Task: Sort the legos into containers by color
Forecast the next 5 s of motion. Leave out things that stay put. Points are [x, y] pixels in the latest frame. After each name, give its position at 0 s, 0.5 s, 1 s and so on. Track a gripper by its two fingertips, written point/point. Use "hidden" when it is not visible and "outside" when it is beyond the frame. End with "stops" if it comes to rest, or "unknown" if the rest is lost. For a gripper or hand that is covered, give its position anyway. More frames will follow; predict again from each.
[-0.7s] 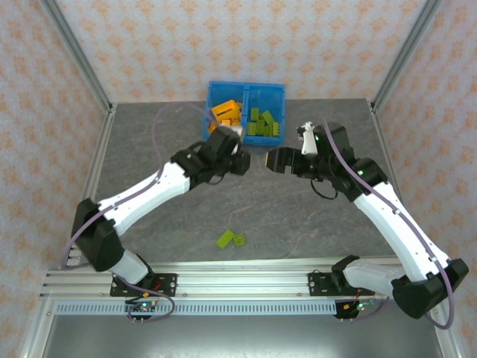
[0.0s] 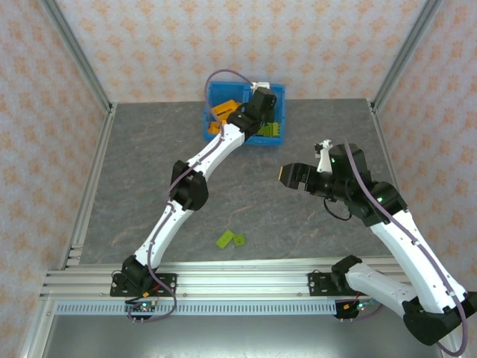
small green square lego brick: [239, 239] hidden hidden hidden hidden hidden hidden hidden hidden hidden [265, 105]
robot's left gripper: [258, 105]/[267, 105] [251, 94]/[273, 95] [198, 129]/[227, 139] [166, 178]/[195, 190] [174, 183]/[201, 195] [197, 190]/[216, 208] [196, 188]/[215, 207] [189, 194]/[212, 205] [198, 212]/[222, 219] [218, 228]/[238, 243] [223, 234]/[235, 243]
robot's right gripper: [282, 173]/[304, 178] [282, 181]/[303, 187] [243, 228]/[266, 222] [233, 247]/[251, 238] [235, 241]/[243, 238] [261, 182]/[268, 182] [260, 120]/[266, 122] [258, 100]/[266, 102] [257, 90]/[273, 95] [282, 150]/[307, 154] [283, 187]/[304, 192]

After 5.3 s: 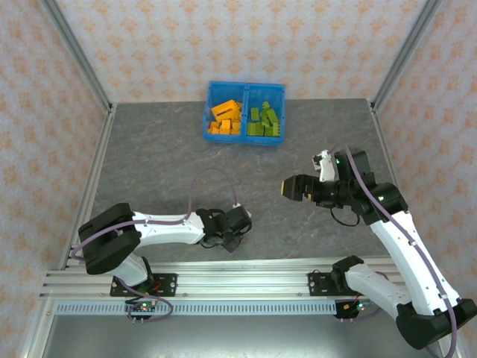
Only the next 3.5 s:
robot's left gripper: [230, 234]/[235, 238] [259, 160]/[265, 163] [266, 110]/[272, 111] [258, 102]/[279, 104] [228, 116]/[255, 128] [148, 174]/[178, 176] [132, 181]/[159, 177] [144, 169]/[170, 167]
robot's right gripper: [283, 189]/[304, 194] [286, 191]/[307, 195] [288, 188]/[308, 192] [292, 184]/[314, 189] [314, 182]/[342, 188] [324, 174]/[350, 179] [331, 165]/[355, 174] [330, 165]/[355, 173]

